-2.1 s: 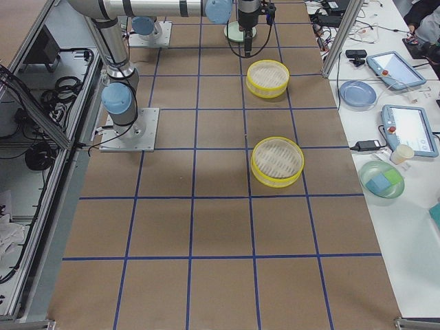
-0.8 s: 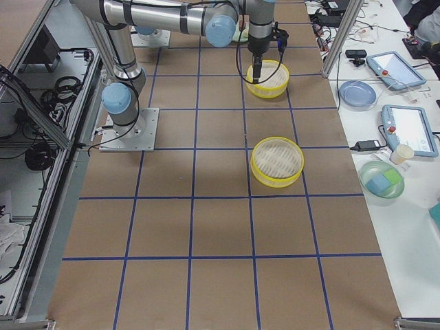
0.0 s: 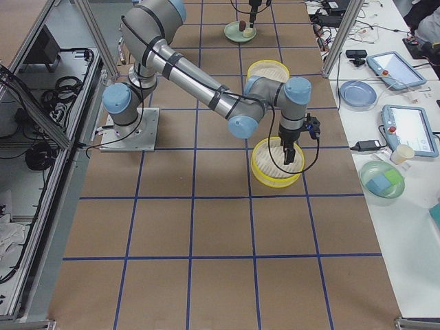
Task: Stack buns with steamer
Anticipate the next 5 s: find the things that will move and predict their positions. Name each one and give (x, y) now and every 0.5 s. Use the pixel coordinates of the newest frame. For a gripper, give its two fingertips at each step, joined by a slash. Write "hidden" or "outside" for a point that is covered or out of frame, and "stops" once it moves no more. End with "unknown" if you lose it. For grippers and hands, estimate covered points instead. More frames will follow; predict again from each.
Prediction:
yellow steamer basket: (277, 162) (277, 162) (277, 162) (277, 162) (275, 162) (274, 156) (274, 145) (274, 133) (270, 107) (268, 85) (268, 74)
robot's left gripper: (253, 20)/(251, 27) (253, 28)/(252, 34) (251, 32)/(251, 33) (253, 29)/(253, 29) (248, 27)/(249, 31) (243, 25)/(244, 32) (243, 29)/(244, 32) (246, 26)/(246, 27) (260, 25)/(260, 25) (268, 39)/(269, 39) (263, 61)/(264, 61)
robot's right gripper: (283, 144)/(286, 162) (279, 162)/(282, 179) (279, 170)/(283, 186) (278, 176)/(280, 187) (278, 181)/(279, 184) (279, 177)/(280, 179) (278, 162)/(278, 163) (276, 148)/(276, 150) (271, 123)/(272, 124) (267, 98)/(267, 99) (267, 86)/(267, 88)

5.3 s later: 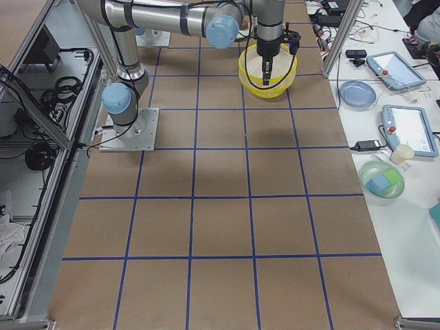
yellow steamer basket: (267, 67) (267, 58) (270, 58) (273, 58) (274, 62) (273, 65) (272, 66) (271, 67) stops
robot's left gripper: (261, 64)/(262, 65) (261, 58)/(268, 59) (264, 45)/(272, 45) (263, 16)/(269, 20) (251, 12)/(253, 19) (245, 16)/(246, 24) (244, 23)/(244, 28) (246, 24)/(246, 26) (255, 19)/(255, 20) (260, 20)/(261, 20) (264, 18)/(265, 18)
robot's right gripper: (266, 83)/(266, 84) (263, 71)/(262, 73) (264, 70)/(264, 71) (269, 71)/(269, 72) (270, 74)/(270, 75) (268, 77)/(268, 78) (266, 78)/(266, 79) stops

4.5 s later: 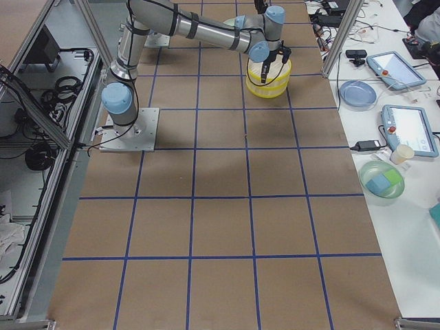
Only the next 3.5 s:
brown bun: hidden hidden hidden hidden (266, 37) (264, 55) (267, 59) (271, 61)
robot's left gripper: (260, 20)/(261, 20) (264, 18)/(265, 18) (266, 20)/(268, 20) (269, 22)/(270, 22) (268, 36)/(269, 36) (265, 46)/(268, 47) (263, 42)/(272, 42) (266, 17)/(273, 20)
robot's right gripper: (264, 81)/(263, 82) (265, 79)/(264, 81) (268, 75)/(267, 79) (270, 55)/(267, 66) (250, 44)/(250, 56) (239, 44)/(241, 57) (245, 41)/(250, 54) (249, 40)/(254, 53)

